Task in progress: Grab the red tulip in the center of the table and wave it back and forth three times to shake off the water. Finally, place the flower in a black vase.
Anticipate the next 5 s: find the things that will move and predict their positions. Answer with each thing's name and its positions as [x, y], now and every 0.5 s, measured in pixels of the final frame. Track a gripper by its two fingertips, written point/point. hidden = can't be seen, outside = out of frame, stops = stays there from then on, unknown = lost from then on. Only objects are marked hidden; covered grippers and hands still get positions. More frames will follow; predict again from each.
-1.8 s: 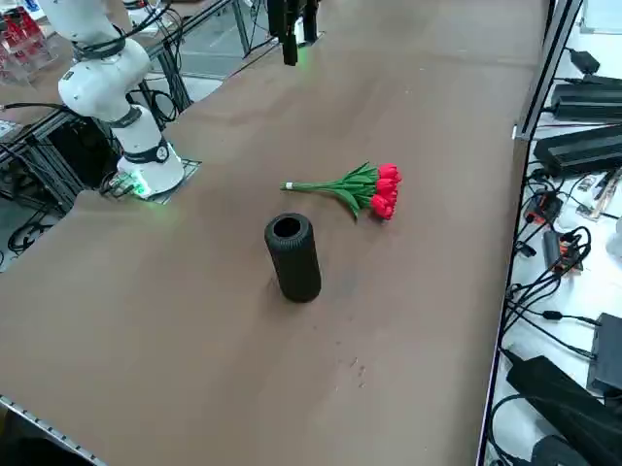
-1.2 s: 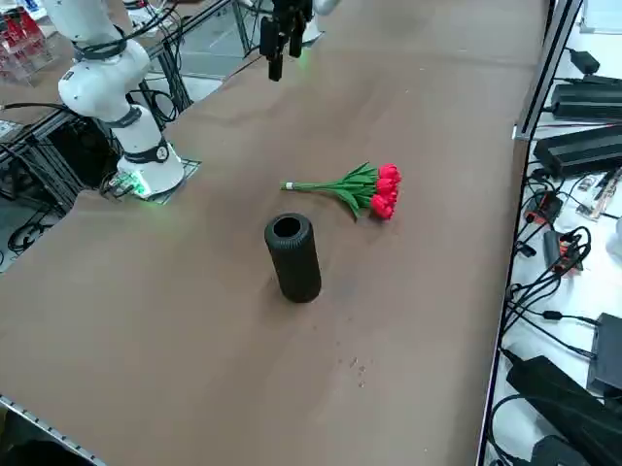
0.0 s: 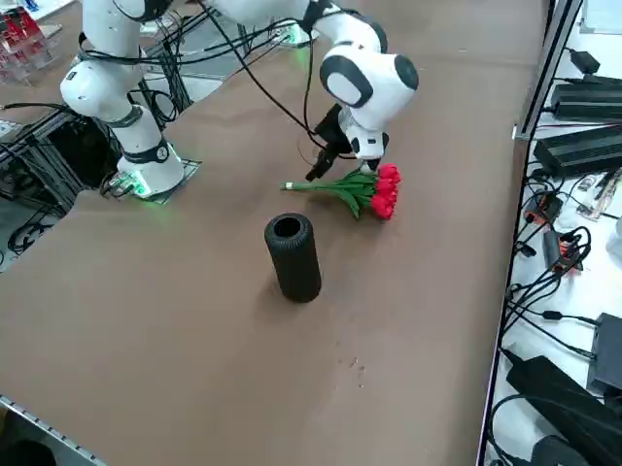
red tulip bouquet: [360, 190] [360, 190] [360, 190] [362, 194] [364, 197] [372, 177] [384, 132] [360, 95] [349, 58] [389, 24] [359, 37]
gripper: [308, 178]/[321, 156] [318, 191]/[331, 169] [320, 198]/[332, 178] [324, 197]/[330, 187] [327, 194]/[329, 190] [334, 189]/[337, 187] [339, 157]/[343, 155] [319, 151]/[325, 150] [320, 130]/[327, 129] [367, 48]/[372, 47] [345, 45]/[350, 45]

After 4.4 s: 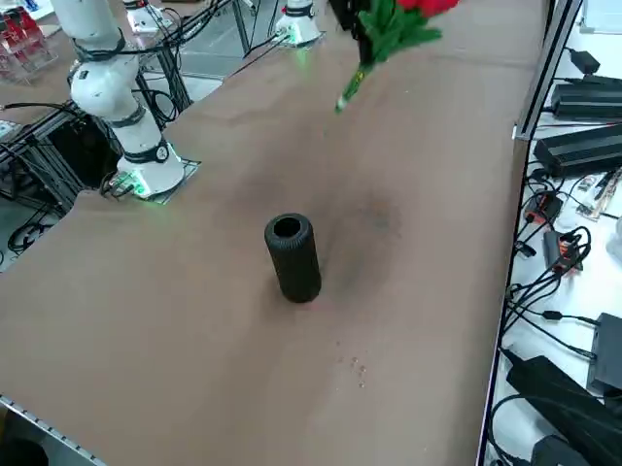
red tulip bouquet: [397, 21] [366, 34] [336, 46] [324, 47] [329, 36] [335, 25] [342, 23] [350, 31] [344, 20] [338, 10] [316, 47]
gripper: [370, 63]/[374, 62] [350, 38]/[355, 38] [312, 97]/[319, 97] [304, 107]/[310, 106] [348, 36]/[352, 36] [328, 35]/[334, 36] [287, 97]/[294, 97] [310, 81]/[316, 80] [341, 26]/[345, 26] [320, 43]/[325, 43] [272, 113]/[279, 114]

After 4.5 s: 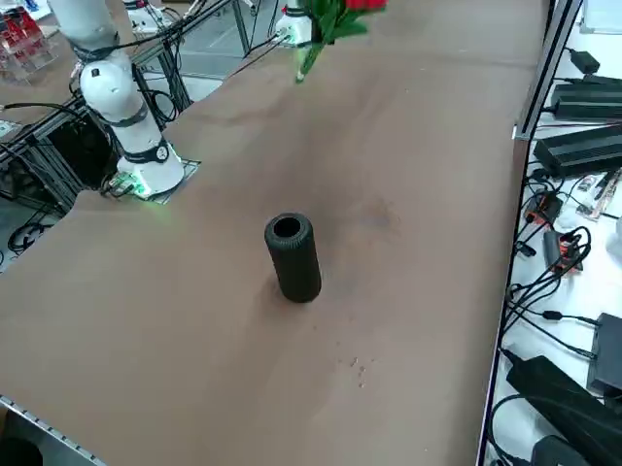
red tulip bouquet: [338, 10] [316, 47] [294, 85] [278, 117] [284, 135] [288, 153] [287, 169] [286, 186] [284, 198] [281, 199] [278, 199]
gripper: [320, 43]/[325, 43] [272, 113]/[279, 114] [281, 159]/[288, 160] [278, 179]/[285, 181] [284, 197]/[291, 199] [280, 190]/[309, 197] [262, 157]/[309, 170] [267, 100]/[312, 110] [290, 86]/[326, 79] [292, 93]/[319, 71] [293, 60]/[314, 39]

